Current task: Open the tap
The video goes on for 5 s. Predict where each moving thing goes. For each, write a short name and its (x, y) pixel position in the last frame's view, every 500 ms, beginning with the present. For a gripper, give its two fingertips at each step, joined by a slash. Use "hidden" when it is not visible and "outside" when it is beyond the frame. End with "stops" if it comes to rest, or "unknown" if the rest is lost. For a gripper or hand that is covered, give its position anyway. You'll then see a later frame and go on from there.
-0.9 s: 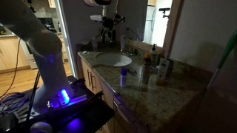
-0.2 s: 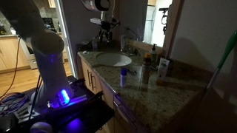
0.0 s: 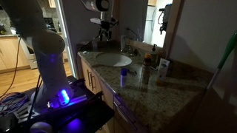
gripper: (107, 43)/(101, 41) (112, 43)/(107, 40) (118, 41)/(113, 38) (124, 43)/(119, 41) (126, 44)/(121, 41) (127, 45)/(122, 43) (128, 47)/(125, 45) (128, 46)/(126, 45) (128, 46)/(127, 45) (128, 36)/(127, 34) (123, 37)/(119, 33)

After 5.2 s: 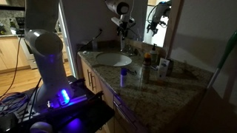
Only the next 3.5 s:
gripper: (123, 40)/(118, 36) (123, 43)/(119, 39) (126, 46)/(122, 42) (127, 47)/(123, 44) (126, 47)/(124, 45) (126, 46)/(125, 45) (129, 44)/(128, 42) (130, 43)/(129, 42)

